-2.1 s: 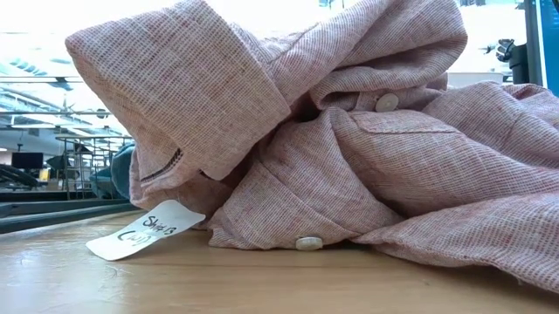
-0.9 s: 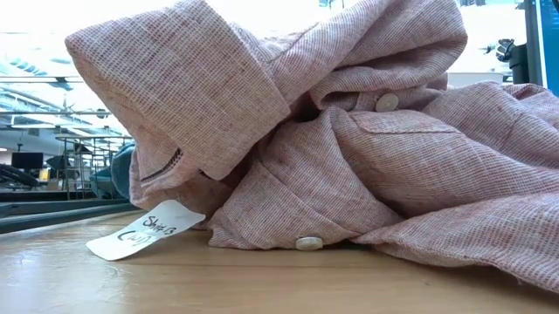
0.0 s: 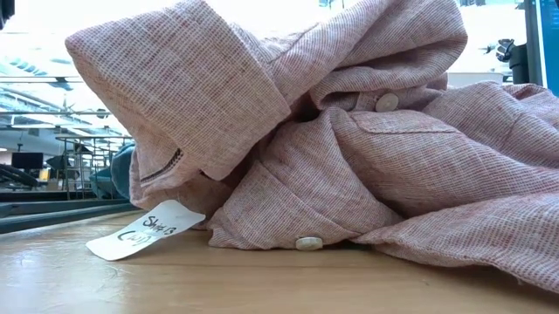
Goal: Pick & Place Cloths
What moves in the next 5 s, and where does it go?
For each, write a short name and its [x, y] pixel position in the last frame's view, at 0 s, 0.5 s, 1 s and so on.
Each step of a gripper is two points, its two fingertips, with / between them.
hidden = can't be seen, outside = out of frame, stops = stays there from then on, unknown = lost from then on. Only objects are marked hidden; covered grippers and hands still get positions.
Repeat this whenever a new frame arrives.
pink shirt: [336, 144] [336, 144] [336, 144] [336, 144] [321, 147] [340, 150] [349, 157] [356, 159] [365, 128] [324, 53] [293, 2]
right gripper: outside outside outside outside [381, 106]/[321, 74] [374, 124]/[343, 108] [411, 167]/[386, 158] [422, 188]/[409, 183] outside outside outside

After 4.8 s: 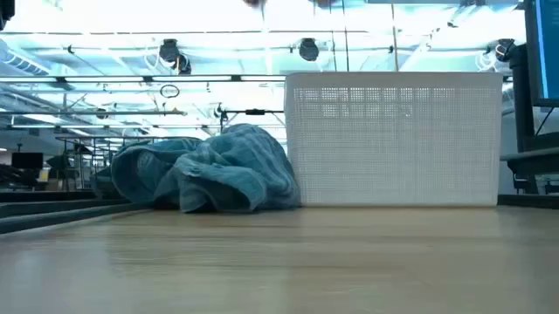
pink shirt: [293, 2] hidden hidden [337, 17] [366, 43] [383, 94] [392, 134] [393, 144] [392, 156] [391, 162] [391, 162]
right gripper: outside outside outside outside outside outside [408, 81]/[403, 79] [395, 83]/[404, 86] [388, 43]/[410, 57] [411, 0]/[420, 19] outside

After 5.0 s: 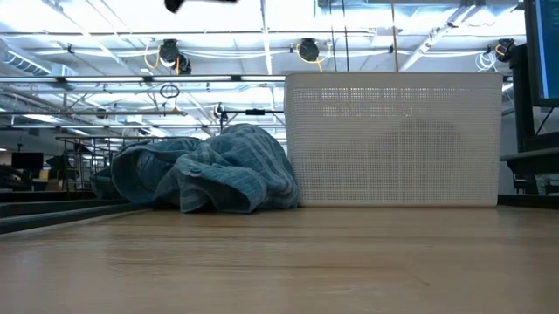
blue plaid shirt: [208, 172] [208, 172] [208, 173] [205, 177] [201, 179] [192, 175] [210, 131] [220, 94] [226, 61] [233, 28] [259, 20]
left gripper: [229, 0]/[236, 2] [243, 67]/[235, 77] [250, 113]/[239, 118] [242, 175]/[234, 171] [236, 196]/[226, 193] [231, 178]/[225, 176] [217, 88]/[212, 89] outside outside outside outside

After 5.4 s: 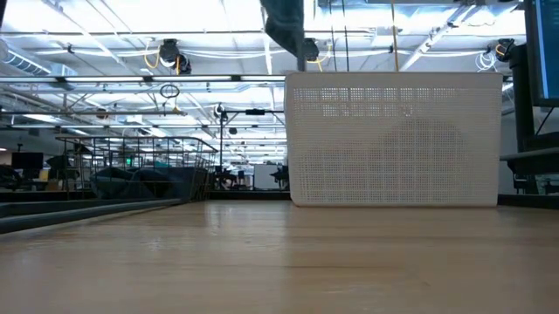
blue plaid shirt: [285, 17] [303, 26] [319, 41] [339, 52] [356, 78] [360, 112] [363, 120] [366, 128] stops
left gripper: outside outside outside outside [374, 23]/[369, 26] [370, 81]/[366, 84] [355, 68]/[350, 76] [331, 12]/[336, 34] outside outside outside
right gripper: outside outside [423, 0]/[435, 17] [451, 0]/[455, 8] [460, 0]/[464, 9] [460, 0]/[464, 9] [460, 0]/[464, 9] [460, 0]/[464, 9] [460, 0]/[465, 18] [459, 0]/[466, 22] [463, 0]/[471, 21]

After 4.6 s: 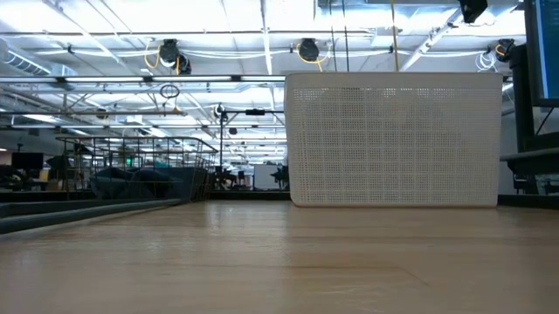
left gripper: outside outside outside [122, 0]/[119, 2] [126, 12]/[127, 26] [129, 25]/[135, 50] [130, 33]/[137, 64] [130, 31]/[136, 66] [131, 38]/[136, 70] [133, 48]/[137, 74] [135, 54]/[137, 78]
right gripper: [459, 0]/[466, 22] [464, 0]/[472, 21] [468, 0]/[477, 21] [473, 0]/[482, 20] [464, 0]/[471, 39] [456, 1]/[460, 57] [459, 0]/[457, 60] [476, 0]/[464, 42] [470, 24]/[451, 75] [457, 111]/[442, 125] [458, 102]/[441, 121]

